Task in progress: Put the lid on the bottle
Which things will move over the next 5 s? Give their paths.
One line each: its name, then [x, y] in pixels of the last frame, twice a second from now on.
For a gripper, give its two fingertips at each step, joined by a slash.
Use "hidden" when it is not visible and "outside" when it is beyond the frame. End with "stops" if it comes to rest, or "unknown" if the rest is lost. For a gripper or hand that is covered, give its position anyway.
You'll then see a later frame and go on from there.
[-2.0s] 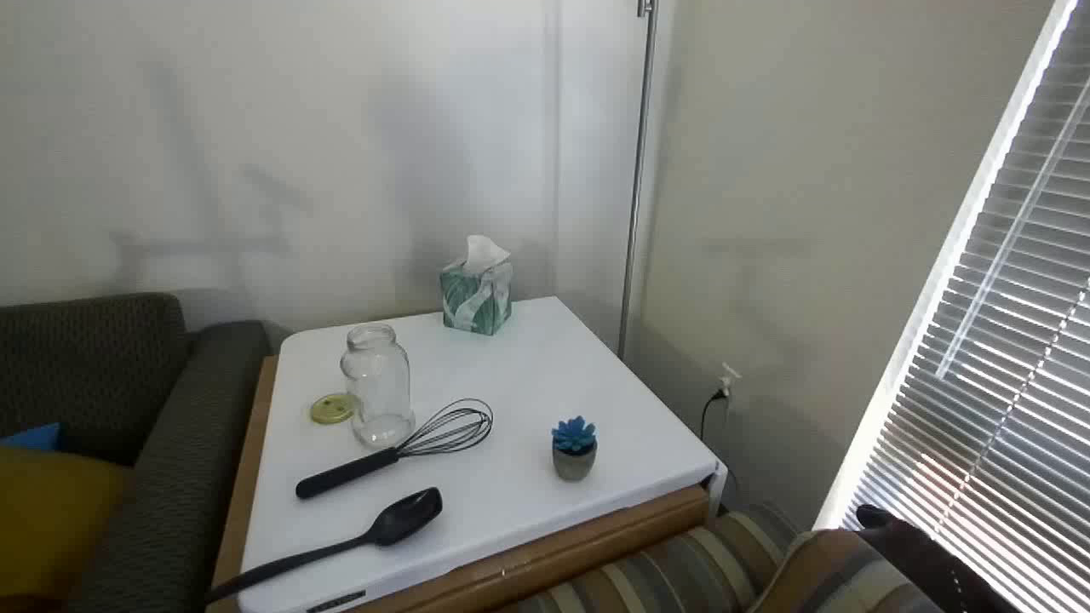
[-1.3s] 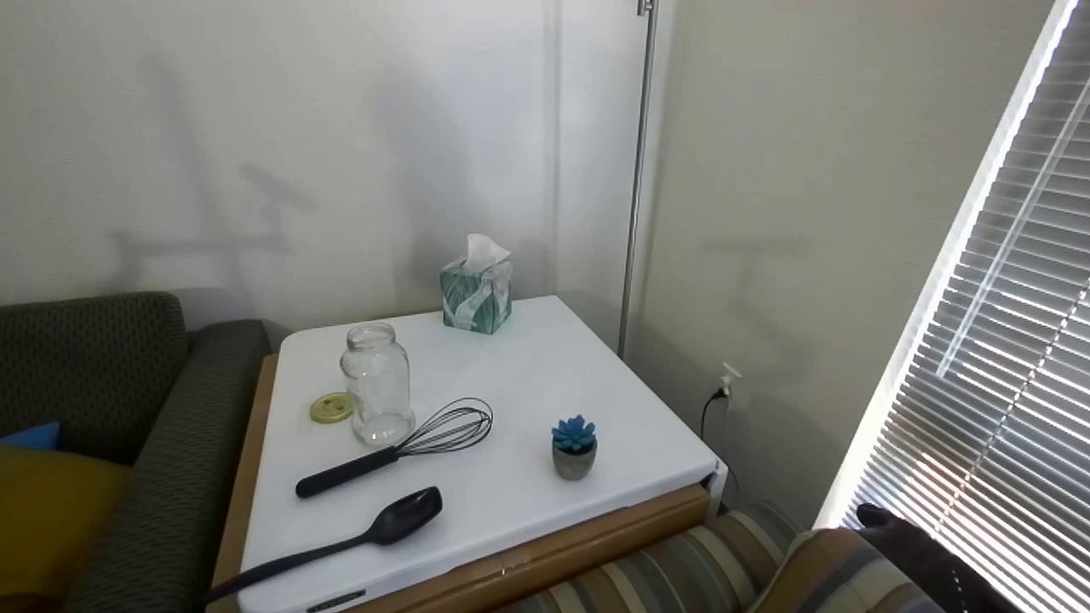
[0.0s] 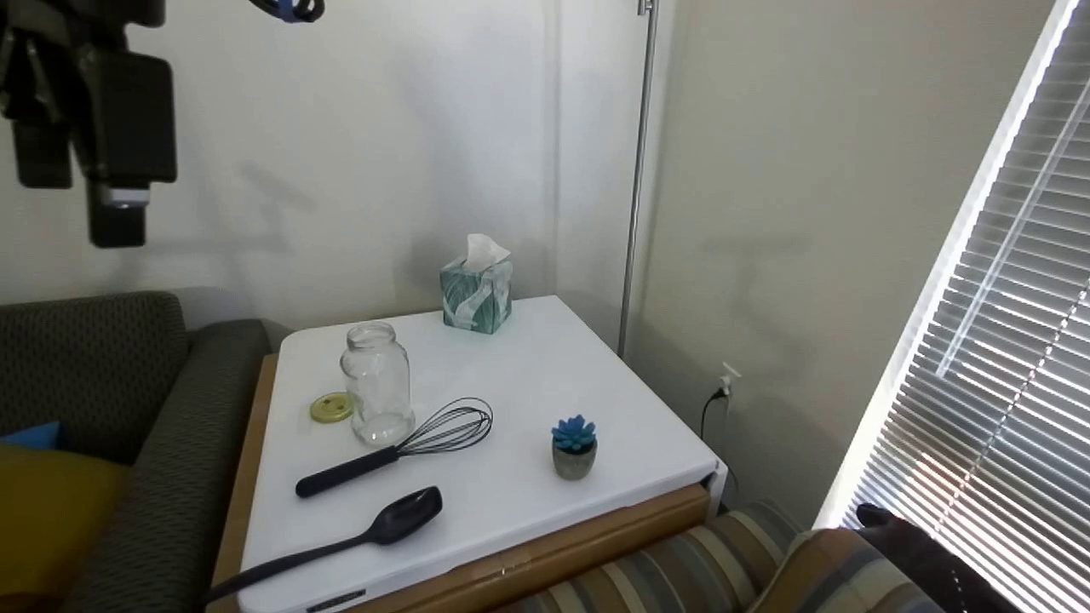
gripper: [127, 242]/[56, 190] [225, 211]/[159, 178] [242, 188]/[178, 158] [376, 194]/[305, 175] [421, 202]/[348, 196] [359, 217]/[286, 221] [350, 233]/[280, 237] [298, 294]/[223, 300] [277, 353]/[203, 361] [316, 342]/[248, 349] [379, 336]/[319, 342]

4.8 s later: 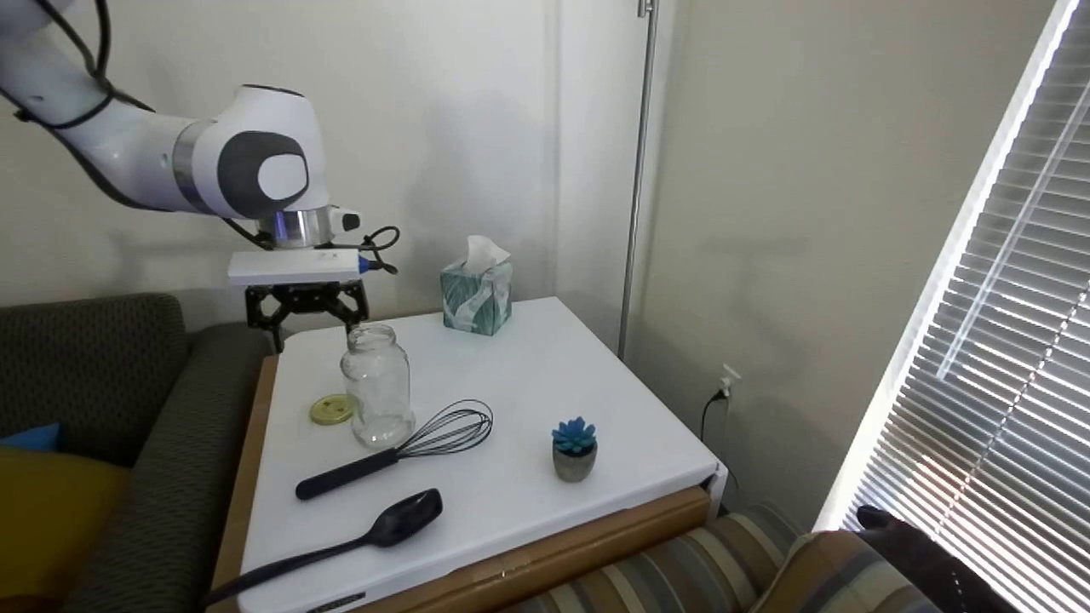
gripper: [347, 341]/[283, 347] [403, 327]/[346, 333] [387, 337]/[331, 344] [370, 351]/[312, 357] [363, 354]/[305, 362] [352, 370]/[294, 384] [353, 391]/[295, 407] [362, 391]/[305, 410] [370, 380]/[315, 401] [389, 376]/[340, 397] [398, 375]/[352, 395]

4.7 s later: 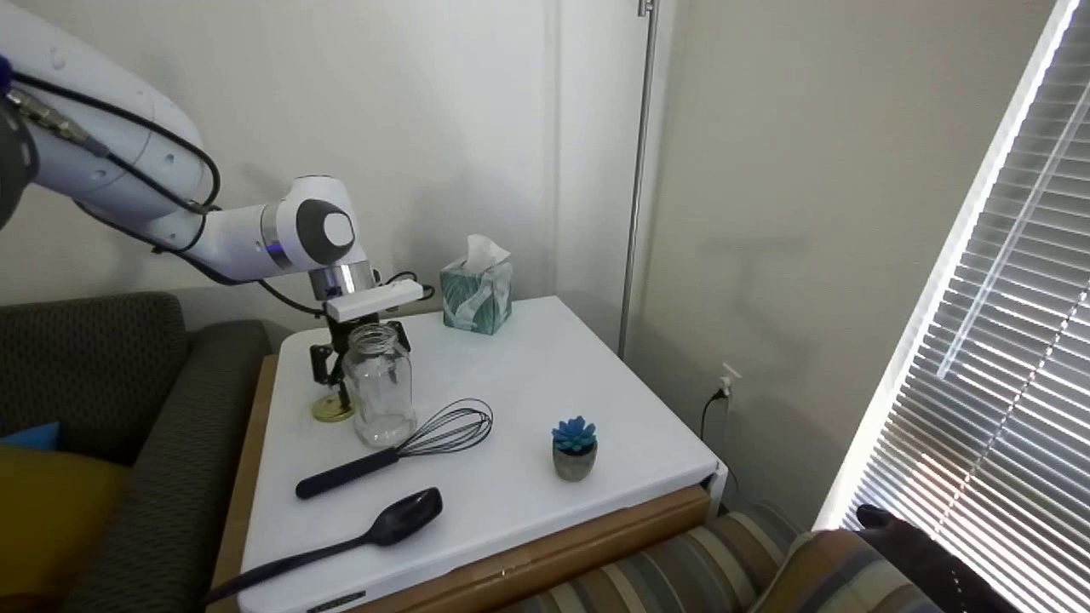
gold metal lid: [334, 407] [336, 403] [338, 400] [339, 398] [339, 398] [339, 398] [339, 398] [342, 397] [347, 395] [353, 391] [363, 347]
gripper: [396, 380]/[349, 401] [401, 371]/[355, 391] [399, 361]/[352, 381] [386, 365]/[333, 382] [365, 382]/[311, 397] [363, 388]/[307, 402] [363, 389]/[307, 403] [361, 390]/[320, 401] [363, 393]/[321, 404] [376, 383]/[335, 395] [383, 342]/[344, 355]

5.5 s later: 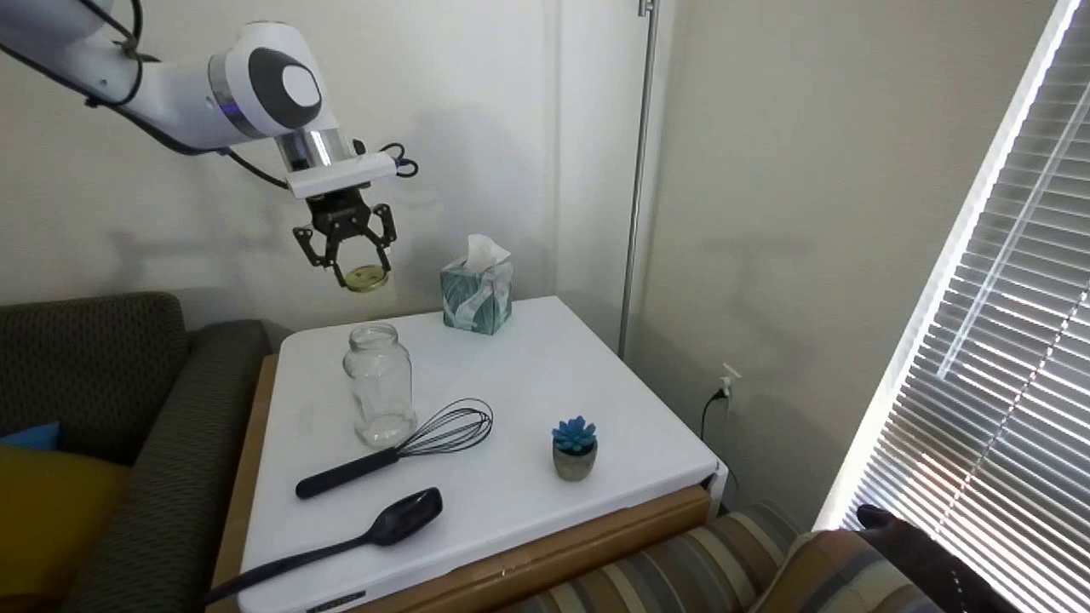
gold metal lid: [366, 279] [353, 240] [356, 249] [366, 284] [370, 304] [369, 305] [364, 307] [363, 315] [363, 315] [353, 321] [322, 337]
gripper: [385, 271]/[347, 285] [379, 222]/[335, 236] [379, 234]/[329, 247] [400, 273]/[352, 286] [395, 300]/[346, 310] [397, 297]/[350, 304] [394, 301]/[346, 306] [392, 309]/[344, 312] [392, 309]/[344, 312] [392, 309]/[344, 312] [358, 328]/[308, 330]

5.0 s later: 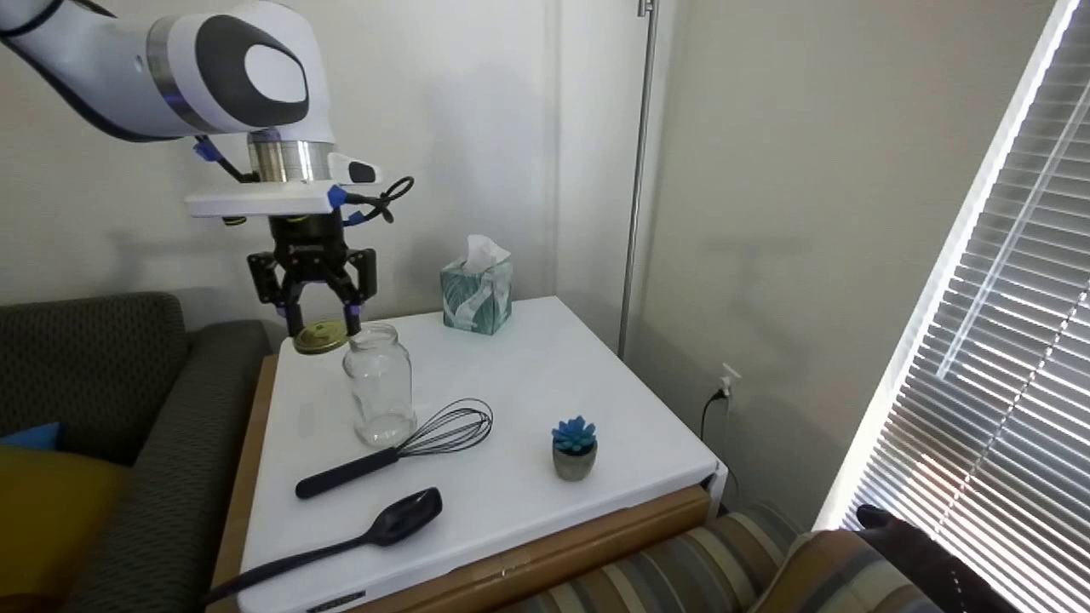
gold metal lid: [322, 337] [259, 355] [316, 324] [324, 322] [306, 325] [303, 324] [299, 324] [298, 324] [298, 324] [308, 317] [339, 308]
gripper: [358, 328]/[308, 330] [234, 388]/[175, 391] [354, 311]/[307, 316] [368, 308]/[322, 312] [275, 327]/[227, 331] [326, 314]/[281, 316] [330, 315]/[285, 317] [330, 315]/[285, 317] [330, 315]/[285, 317] [333, 313]/[288, 315] [371, 292]/[328, 295]

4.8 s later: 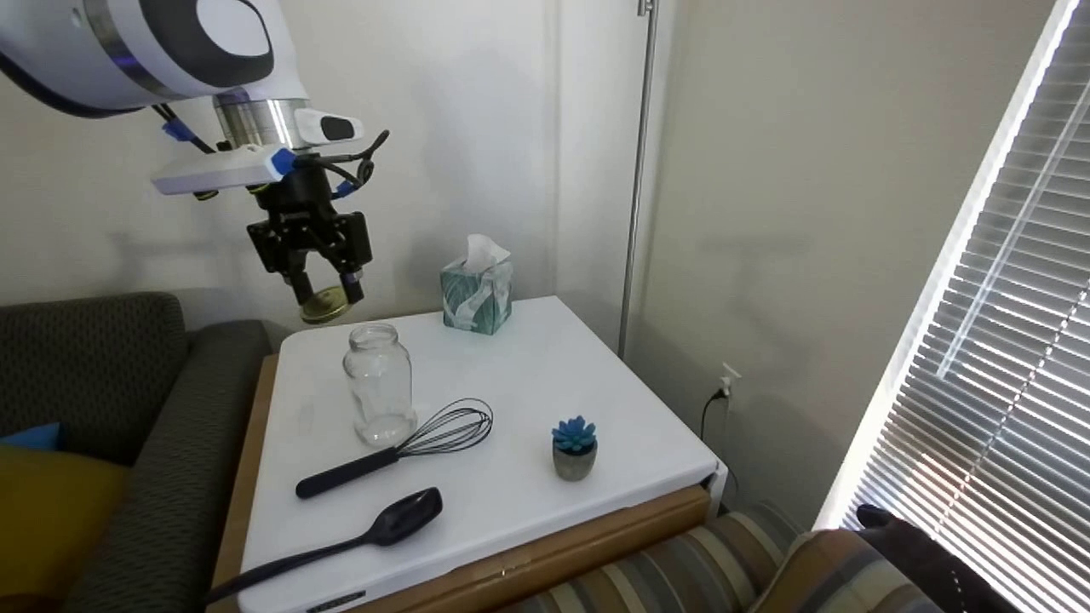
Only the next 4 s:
gold metal lid: [325, 305] [360, 313] [371, 316] [376, 321] [374, 326] stops
gripper: [356, 298]/[312, 301] [389, 305]/[346, 304] [412, 315]/[370, 311] [406, 318]/[365, 311] [402, 328]/[361, 321] [399, 330]/[358, 323] [397, 334]/[356, 326] [398, 334]/[347, 324] [396, 307]/[341, 297]

